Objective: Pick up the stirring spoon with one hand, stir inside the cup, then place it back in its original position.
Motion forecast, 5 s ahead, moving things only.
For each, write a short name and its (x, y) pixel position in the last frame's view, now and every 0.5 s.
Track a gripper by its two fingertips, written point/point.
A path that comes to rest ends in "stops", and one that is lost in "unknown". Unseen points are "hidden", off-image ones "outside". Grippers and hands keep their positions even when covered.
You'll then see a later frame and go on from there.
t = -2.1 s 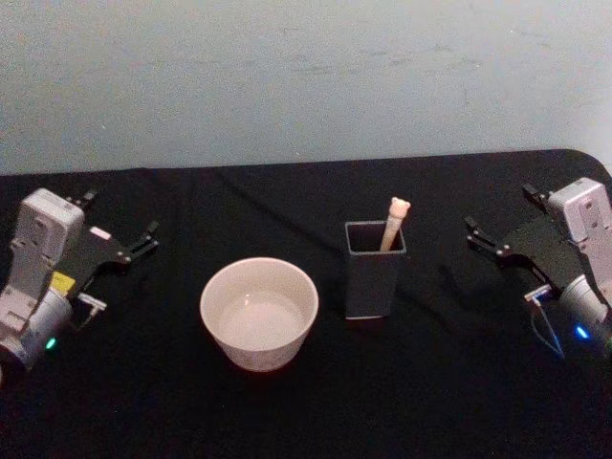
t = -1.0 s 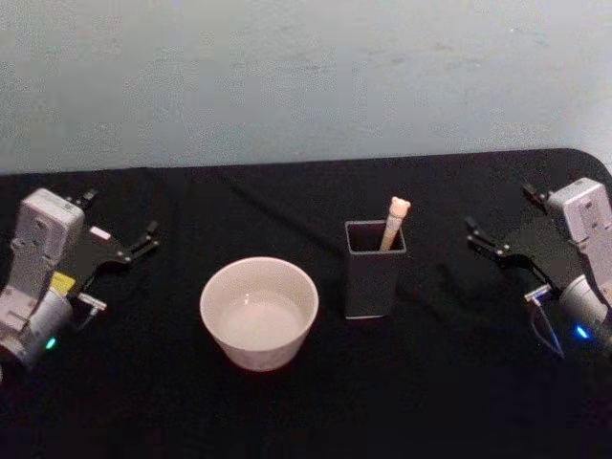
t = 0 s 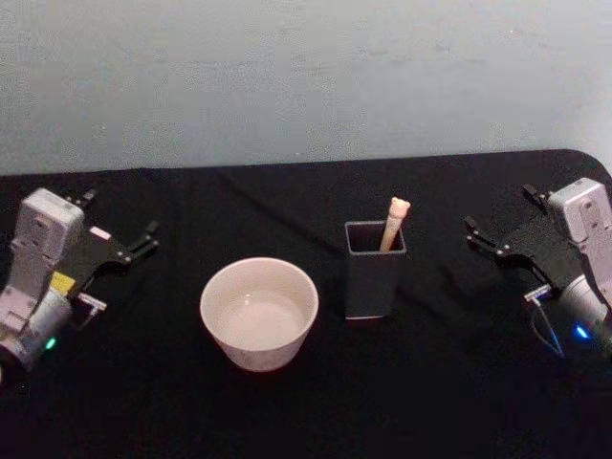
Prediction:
metal spoon with beige bear handle: (382, 251) (382, 251) (382, 251) (382, 251) (382, 251) (382, 251) (382, 251) (383, 251) (383, 251) (384, 237) (386, 217)
robot's right gripper: (473, 222)/(528, 191) (469, 220)/(523, 190) (437, 220)/(483, 192) (402, 227)/(437, 199) (376, 225)/(409, 198) (372, 224)/(404, 196) (374, 221)/(402, 197) (382, 215)/(395, 204) (386, 213)/(394, 207) (385, 206)/(393, 198) (387, 175)/(395, 165)

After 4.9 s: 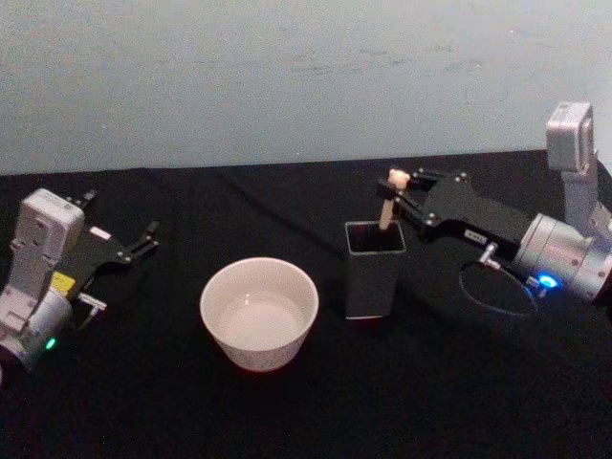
metal spoon with beige bear handle: (384, 226) (391, 180) (365, 159) (312, 186) (277, 233) (263, 269) (260, 279) (262, 279) (281, 278) (279, 304) (251, 304)
robot's right gripper: (385, 183)/(393, 174) (398, 137)/(407, 126) (378, 109)/(387, 98) (309, 141)/(316, 128) (272, 203)/(277, 188) (255, 236)/(260, 222) (251, 248)/(256, 234) (252, 249)/(257, 236) (272, 247)/(277, 234) (270, 274)/(275, 260) (240, 275)/(245, 261)

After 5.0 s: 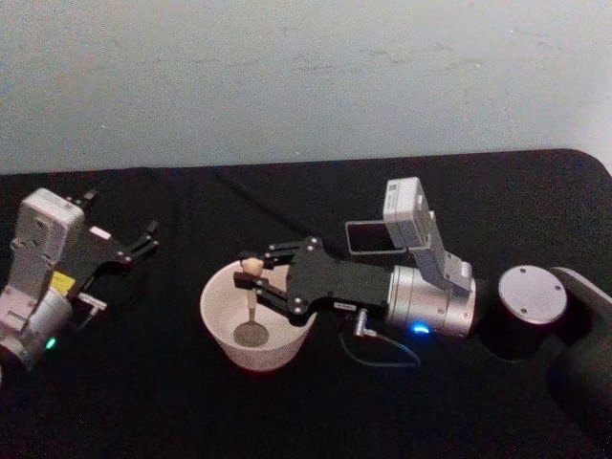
metal spoon with beige bear handle: (251, 304) (265, 273) (282, 273) (288, 300) (253, 303) (259, 268) (277, 263) (290, 285) (257, 303) (267, 272) (283, 280)
robot's right gripper: (240, 275)/(245, 261) (255, 242)/(261, 229) (274, 242)/(279, 230) (281, 270)/(286, 256) (244, 273)/(249, 259) (250, 236)/(255, 223) (268, 231)/(274, 218) (282, 253)/(288, 239) (248, 272)/(253, 257) (258, 240)/(263, 227) (278, 239)/(284, 227)

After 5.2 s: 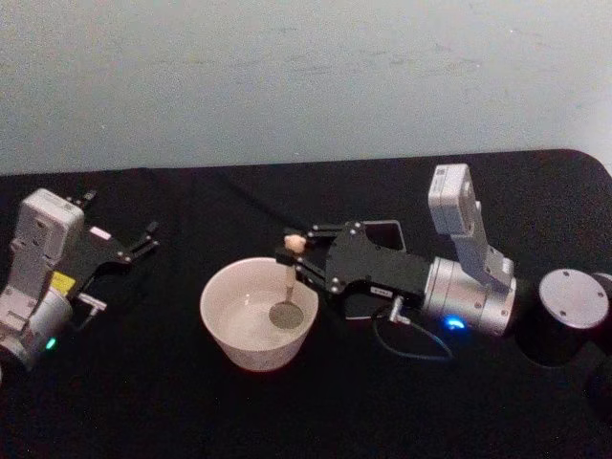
metal spoon with beige bear handle: (289, 284) (262, 302) (258, 274) (263, 252) (269, 233) (302, 172) (358, 159) (382, 179) (382, 206) (379, 231) (377, 252)
robot's right gripper: (282, 250)/(288, 237) (252, 280)/(257, 267) (245, 239)/(251, 226) (257, 228)/(263, 216) (265, 197)/(272, 184) (304, 130)/(312, 117) (369, 111)/(379, 98) (386, 140)/(396, 128) (381, 170)/(390, 159) (375, 200)/(384, 191) (372, 216)/(381, 208)

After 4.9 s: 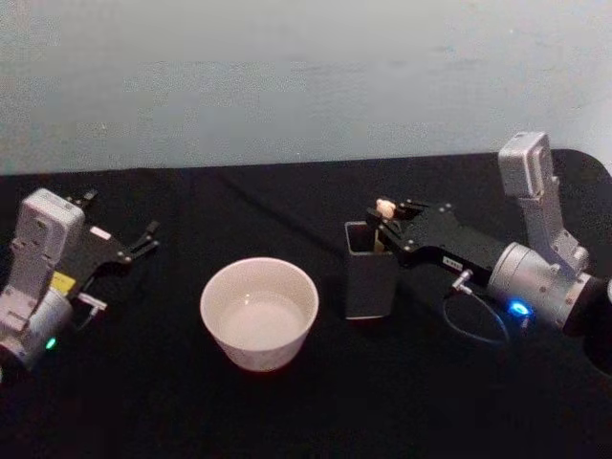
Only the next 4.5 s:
robot's right gripper: (373, 213)/(382, 205) (372, 218)/(381, 210) (366, 222)/(384, 206) (357, 230)/(393, 197) (371, 179)/(416, 143) (429, 176)/(482, 156) (423, 199)/(474, 179) stops

